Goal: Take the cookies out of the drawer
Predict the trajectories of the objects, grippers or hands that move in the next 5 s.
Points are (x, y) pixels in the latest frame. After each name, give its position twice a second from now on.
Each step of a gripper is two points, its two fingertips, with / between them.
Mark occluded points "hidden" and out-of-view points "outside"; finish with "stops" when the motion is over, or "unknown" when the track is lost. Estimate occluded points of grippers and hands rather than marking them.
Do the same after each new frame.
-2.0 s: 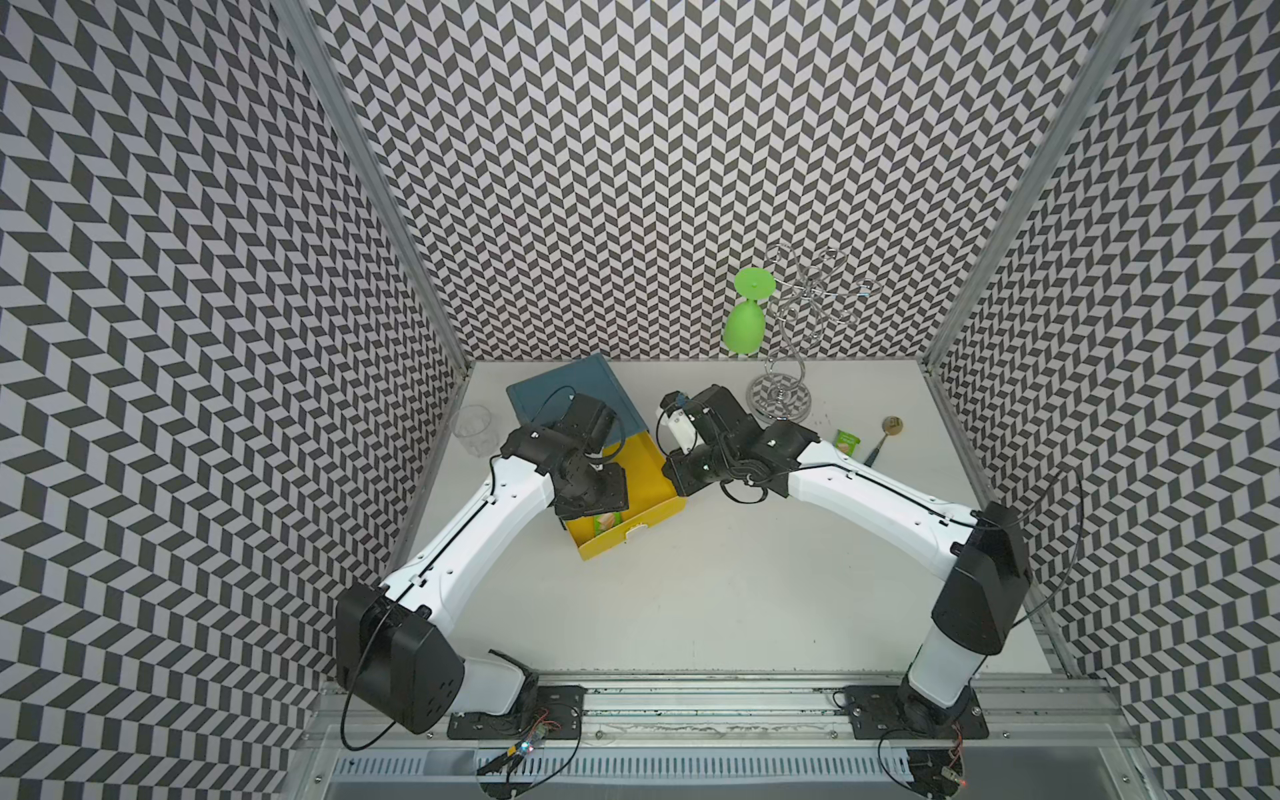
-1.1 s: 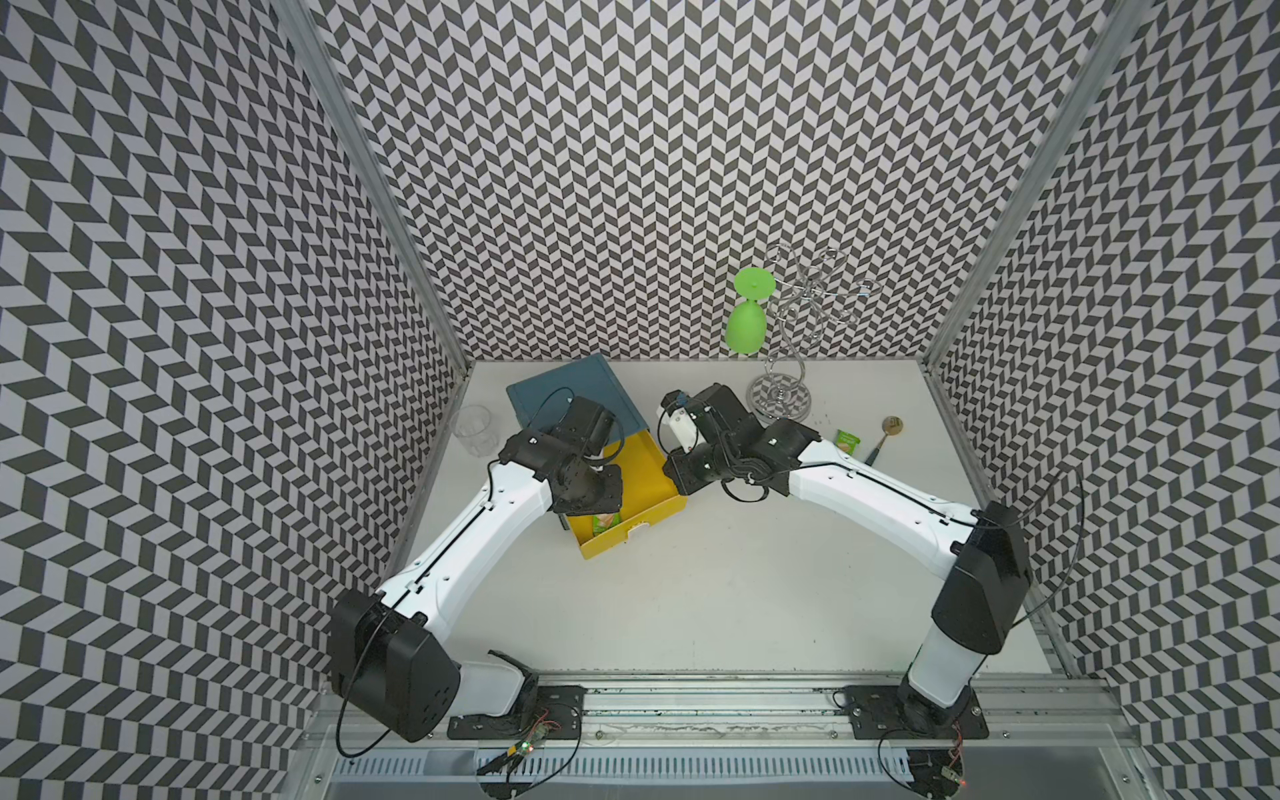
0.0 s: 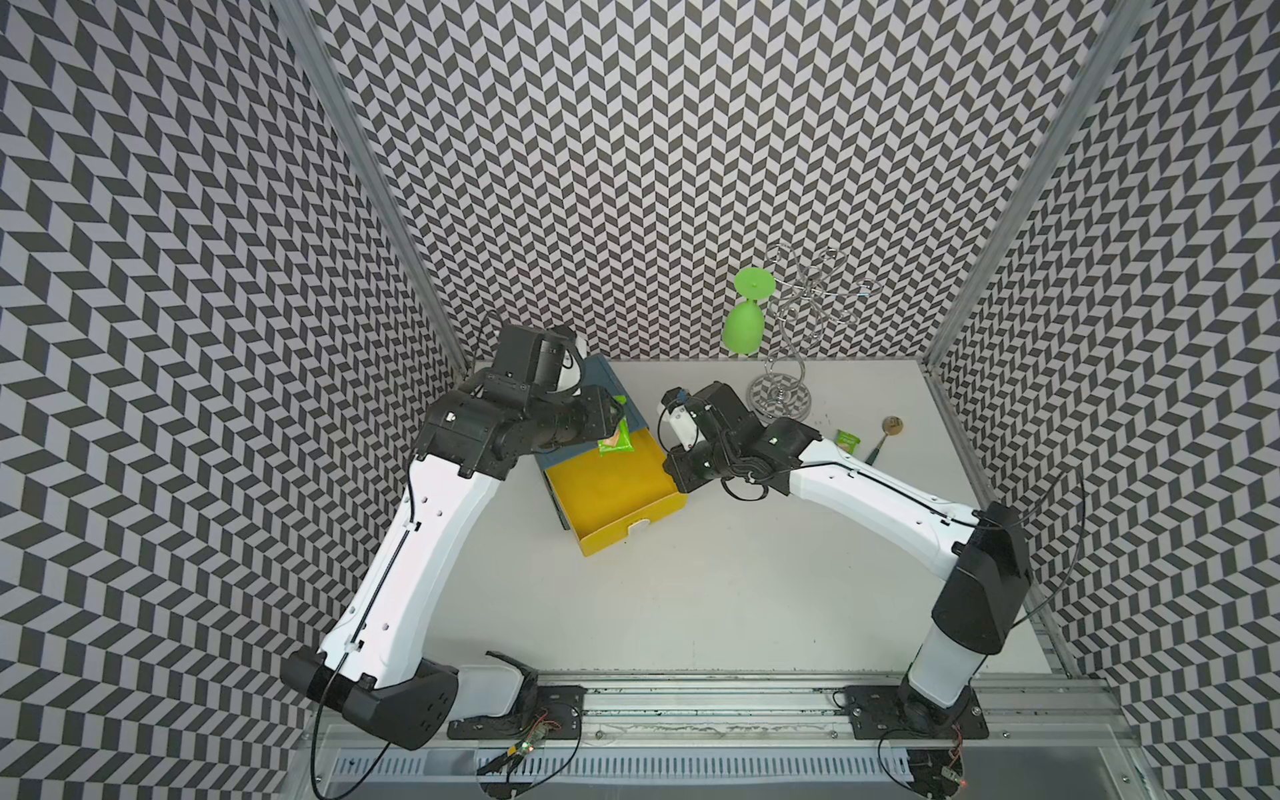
green cookie packet: (616, 430) (531, 460) (489, 490) (504, 508) stops
yellow drawer: (616, 488) (616, 488) (615, 487) (615, 485) (616, 484) (616, 484) (616, 484) (614, 482) (607, 472) (597, 459) (592, 452)
robot's left gripper: (598, 415)/(619, 410) (464, 404)/(484, 389) (472, 492)/(487, 476) (472, 483)/(492, 461) (486, 368)/(510, 353) (540, 359)/(544, 357) (543, 358)/(547, 357) (547, 360)/(549, 359) (564, 357)/(565, 356) (570, 355)/(571, 355) (577, 358)/(577, 358)
robot's right gripper: (663, 469)/(668, 467) (664, 468)/(668, 465) (664, 465)/(668, 462) (659, 462)/(668, 457) (649, 438)/(678, 424) (711, 509)/(712, 508) (677, 521)/(678, 520) (657, 518)/(658, 518) (628, 495)/(629, 494) (602, 469)/(603, 468) (596, 461)/(597, 461)

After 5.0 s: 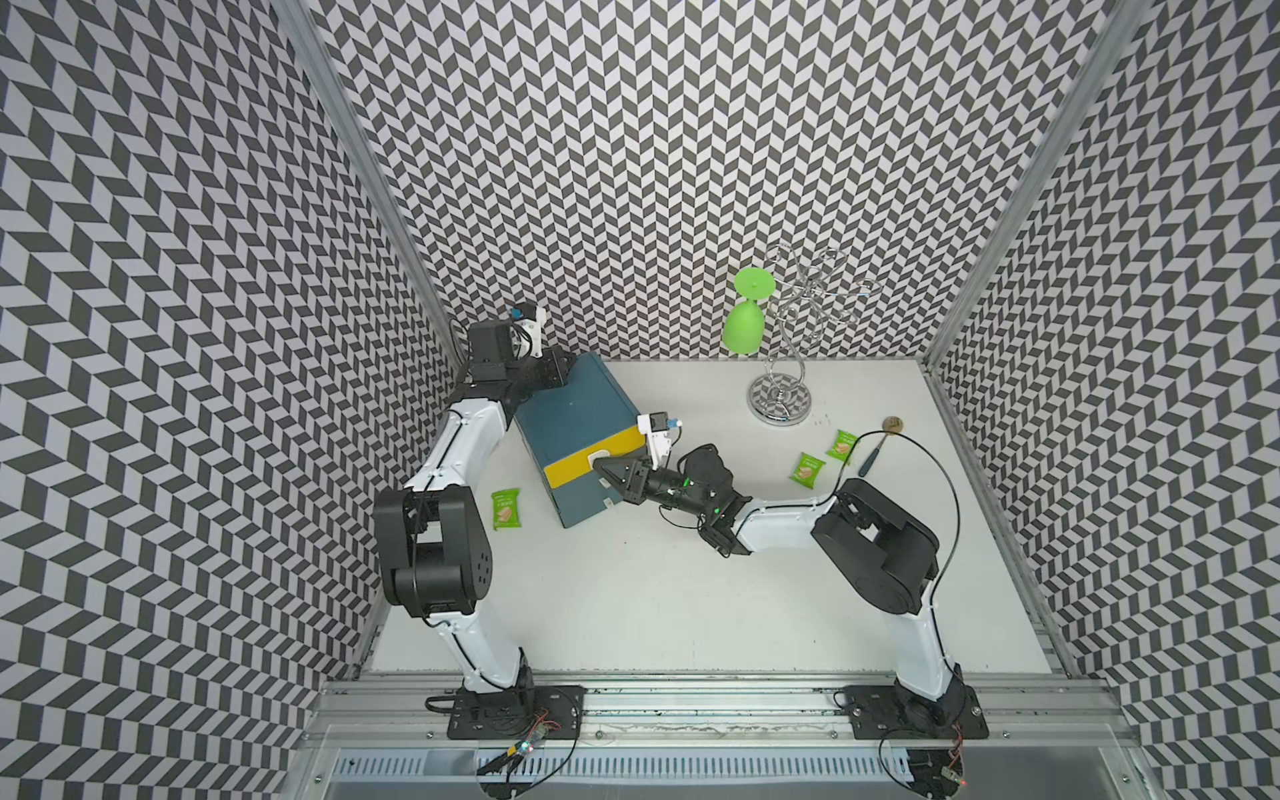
teal drawer: (598, 484) (598, 484) (598, 484) (598, 484) (598, 484) (599, 485) (600, 486) (610, 490) (626, 500) (632, 504) (638, 511)
yellow cookie packet: hidden hidden hidden hidden hidden hidden hidden (602, 488) (620, 504) (626, 508) (632, 515)
yellow cookie packet: hidden hidden hidden hidden hidden hidden hidden (624, 474) (642, 488) (648, 494) (654, 500)
yellow cookie packet: hidden hidden hidden hidden hidden hidden hidden (576, 502) (596, 518) (602, 524) (606, 531)
robot's right gripper: (596, 461)/(597, 461) (624, 497)/(632, 498) (626, 487)/(624, 496) (614, 481)/(612, 491) (604, 483)/(605, 493) (603, 482)/(604, 492) (602, 483)/(602, 484) (629, 512)/(629, 513) (650, 534)/(650, 535) (656, 540)/(656, 541) (660, 543)/(660, 544)

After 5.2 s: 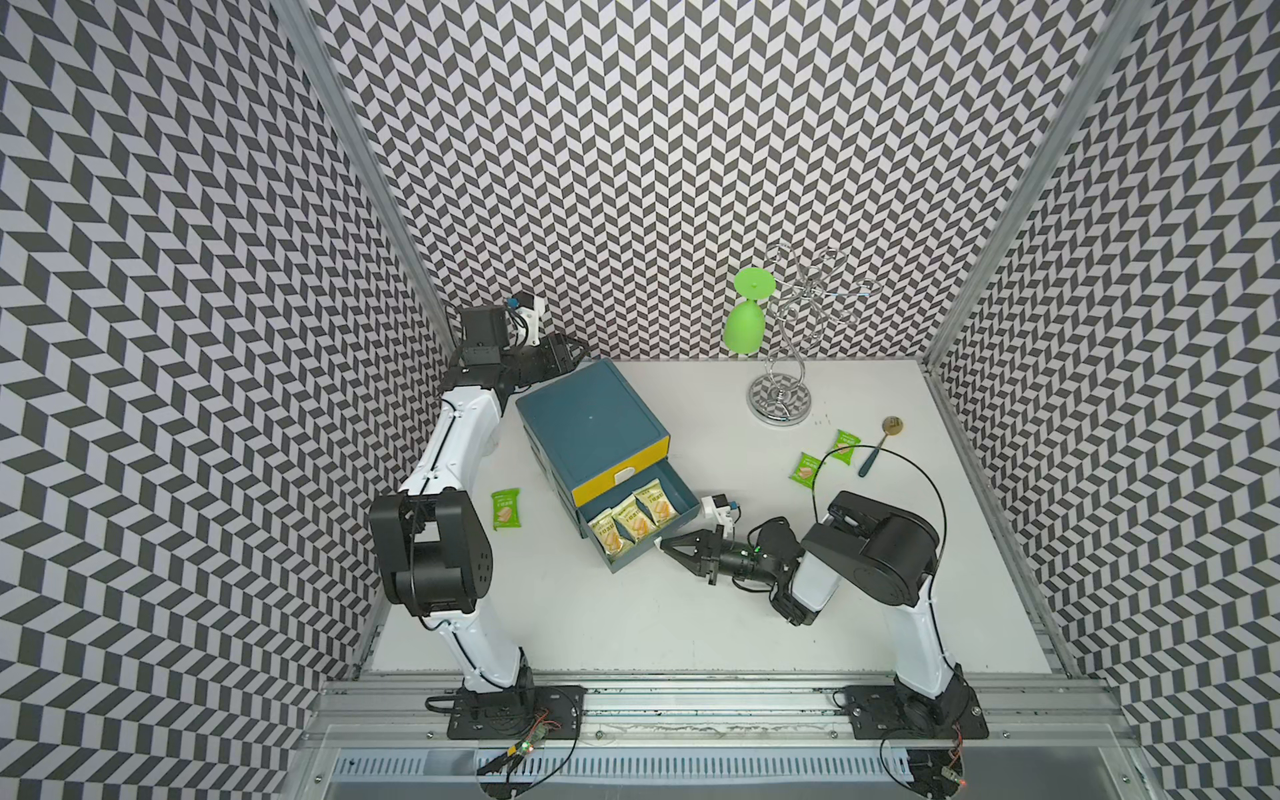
robot's left gripper: (571, 352)/(588, 345) (566, 343)/(584, 337) (572, 353)/(584, 349) (594, 398)/(602, 396) (594, 391)/(600, 390) (593, 391)/(599, 389) (585, 385)/(602, 381) (565, 339)/(586, 333) (585, 440)/(608, 439) (598, 549)/(623, 542) (589, 574)/(615, 564)
robot's right gripper: (661, 548)/(661, 549) (660, 556)/(660, 557) (650, 539)/(650, 540) (652, 543)/(652, 544) (665, 557)/(665, 559) (668, 561)/(668, 562) (669, 552)/(669, 565) (685, 550)/(683, 560) (667, 482)/(683, 477) (653, 498)/(677, 485) (644, 505)/(667, 489)

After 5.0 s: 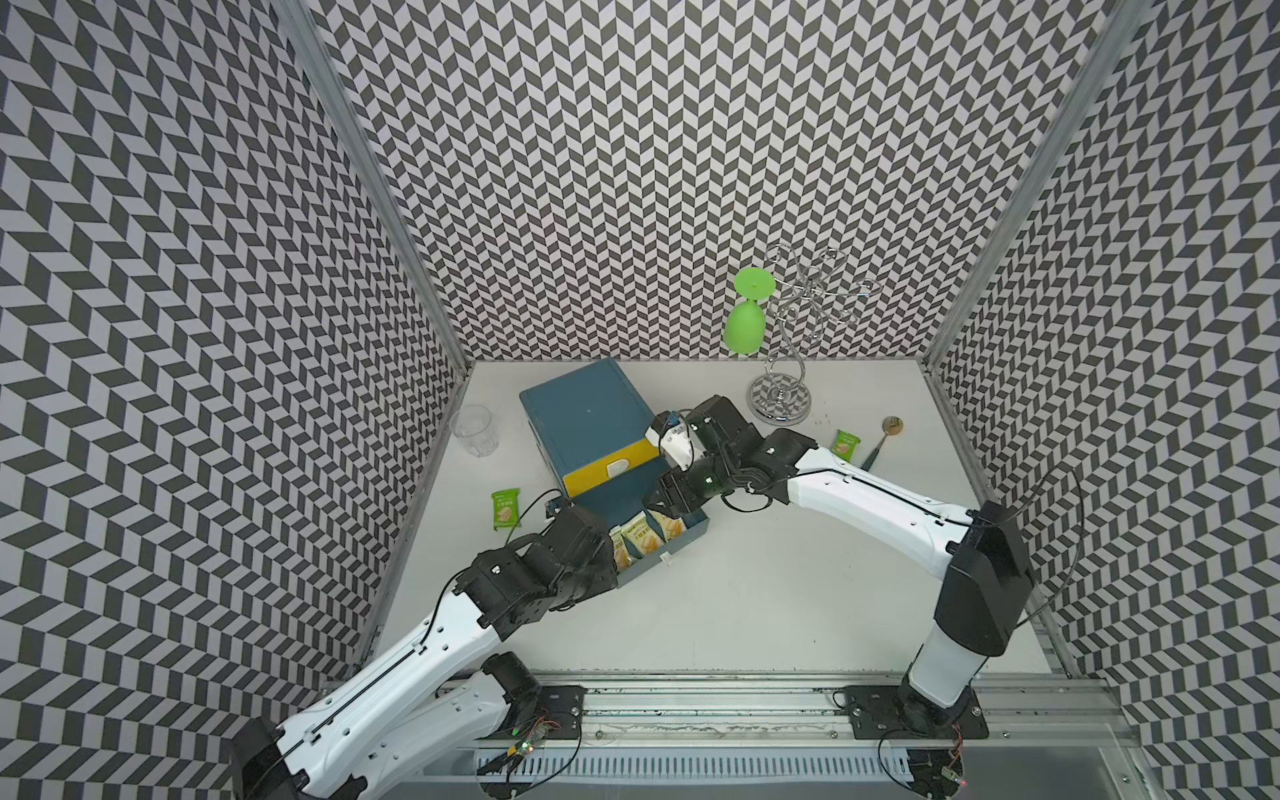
yellow cookie packet: (640, 534) (640, 534) hidden hidden hidden hidden (644, 492) (768, 437) (835, 478) (842, 488) (842, 488)
robot's left gripper: (589, 574)/(615, 564) (595, 565)/(612, 558) (598, 554)/(612, 549) stops
robot's right gripper: (644, 505)/(667, 489) (639, 533)/(663, 513) (628, 540)/(655, 516) (626, 546)/(652, 521) (632, 537)/(650, 521) (636, 529)/(650, 517) (634, 490)/(649, 479) (754, 410)/(771, 408) (836, 465)/(853, 468) (805, 440)/(838, 443) (662, 503)/(690, 482)

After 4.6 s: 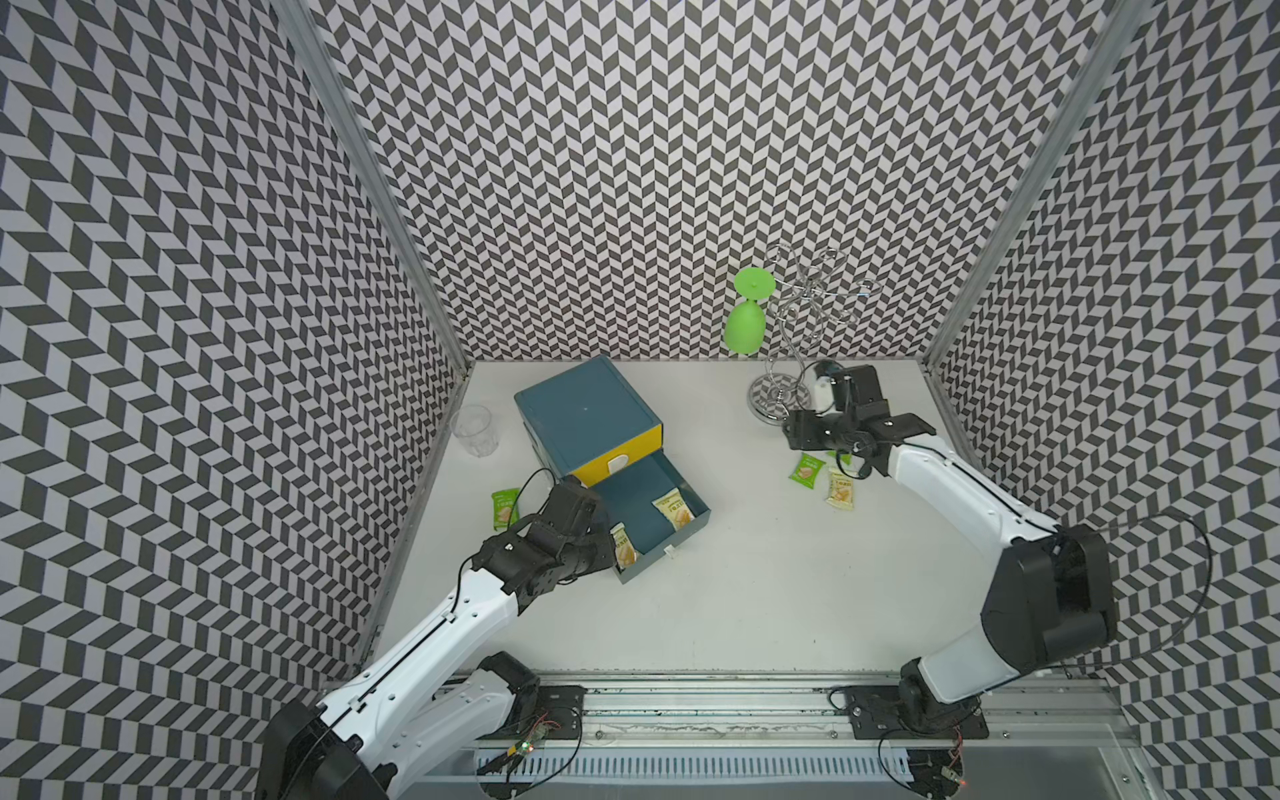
yellow cookie packet: (674, 510) hidden hidden hidden hidden hidden hidden (788, 438) (776, 451) (774, 456) hidden
robot's right gripper: (782, 429)/(814, 429) (660, 510)/(688, 488) (646, 515)/(673, 493) (653, 520)/(679, 496) (657, 510)/(677, 491) (664, 489)/(671, 482) (674, 442)/(682, 436) (778, 413)/(787, 411) (768, 439)/(779, 436) (744, 431)/(772, 426) (680, 477)/(702, 463)

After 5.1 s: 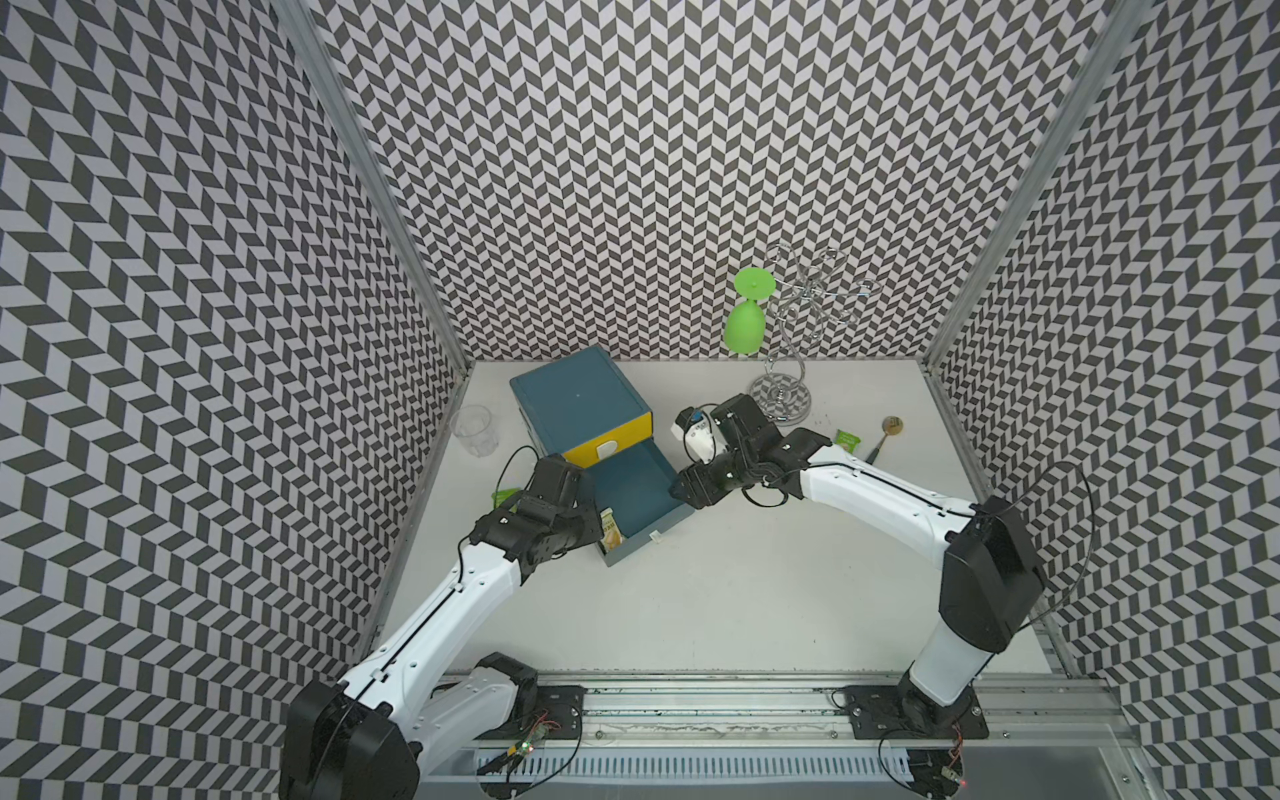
teal drawer cabinet: (584, 422) (583, 420) (582, 418) (581, 418) (580, 418) (580, 418) (610, 408) stops
robot's left gripper: (582, 523)/(596, 519) (568, 516)/(581, 512) (572, 508)/(587, 503) (540, 431)/(562, 422) (502, 434)/(519, 420) (518, 404)/(532, 392) (561, 377)/(572, 370) (571, 388)/(583, 380) (573, 401)/(591, 392) (620, 485)/(647, 481) (602, 499)/(646, 497)
robot's right gripper: (672, 491)/(694, 477) (667, 489)/(683, 480) (663, 484)/(670, 480) (665, 484)/(669, 482) (667, 482)/(669, 481) (666, 482)/(668, 481) (679, 489)/(681, 488) stops

